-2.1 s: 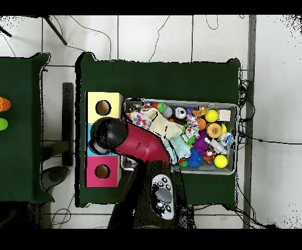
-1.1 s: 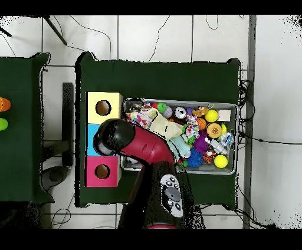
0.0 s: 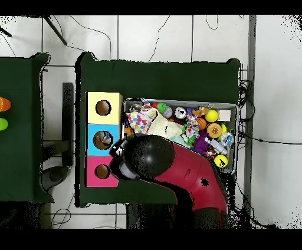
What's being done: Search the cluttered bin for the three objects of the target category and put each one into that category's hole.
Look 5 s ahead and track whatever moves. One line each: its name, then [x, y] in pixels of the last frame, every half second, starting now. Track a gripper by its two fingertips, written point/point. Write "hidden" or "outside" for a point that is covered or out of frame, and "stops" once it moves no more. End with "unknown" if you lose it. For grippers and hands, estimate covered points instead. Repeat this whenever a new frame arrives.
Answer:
gripper: [129, 156]/[129, 156] [148, 151]/[148, 151] [151, 154]/[151, 154] [153, 156]/[153, 156] [161, 161]/[161, 161] [160, 161]/[160, 161] [163, 162]/[163, 162] [182, 158]/[182, 158] [190, 153]/[190, 153] [191, 146]/[191, 146] [196, 128]/[196, 128]

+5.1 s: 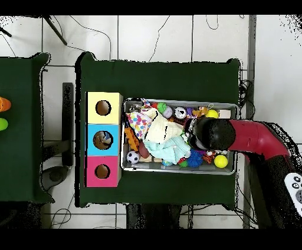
gripper: [196, 128]/[196, 128] [202, 119]/[202, 119] [201, 119]/[201, 119] [202, 117]/[202, 117] [207, 117]/[207, 117] [210, 117]/[210, 117] [211, 118]/[211, 118] [217, 120]/[217, 120] [220, 123]/[220, 123] [220, 122]/[220, 122] [223, 120]/[223, 120]

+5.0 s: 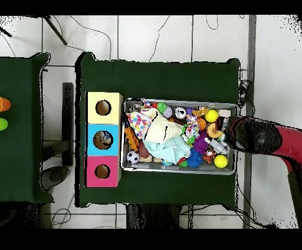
gripper: [223, 120]/[223, 120] [224, 121]/[224, 121] [224, 123]/[224, 123] [221, 125]/[221, 125] [220, 124]/[220, 124] [221, 124]/[222, 124] [220, 122]/[229, 122] [220, 121]/[229, 121] [214, 120]/[223, 119] [209, 119]/[218, 119] [208, 121]/[217, 121]

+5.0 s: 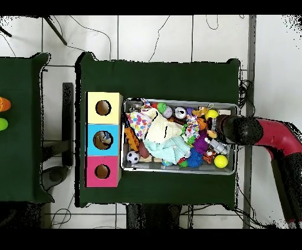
gripper: [209, 121]/[218, 121] [215, 124]/[224, 124] [230, 127]/[239, 127] [224, 124]/[233, 124] [222, 124]/[232, 123] [223, 128]/[232, 128] [221, 134]/[230, 133] [219, 137]/[227, 136] [218, 138]/[227, 138] stops

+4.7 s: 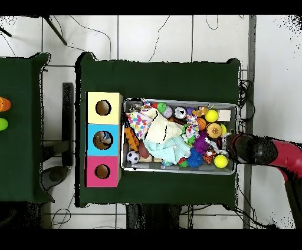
gripper: [217, 140]/[225, 139] [217, 140]/[225, 139] [216, 140]/[225, 139] [214, 137]/[223, 136] [215, 136]/[224, 135] [218, 133]/[227, 132] [220, 132]/[229, 131] [226, 137]/[234, 136] [228, 142]/[236, 142] [230, 141]/[231, 141] [230, 140]/[230, 140]

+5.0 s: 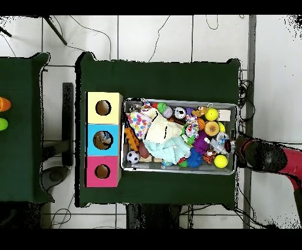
gripper: [230, 140]/[230, 140] [230, 140]/[230, 140] [229, 141]/[229, 141] [224, 142]/[224, 142] [216, 144]/[216, 144] [213, 144]/[213, 144] [209, 145]/[217, 143] [210, 145]/[218, 144] [211, 145]/[219, 144] [211, 145]/[219, 144] [214, 145]/[222, 145]

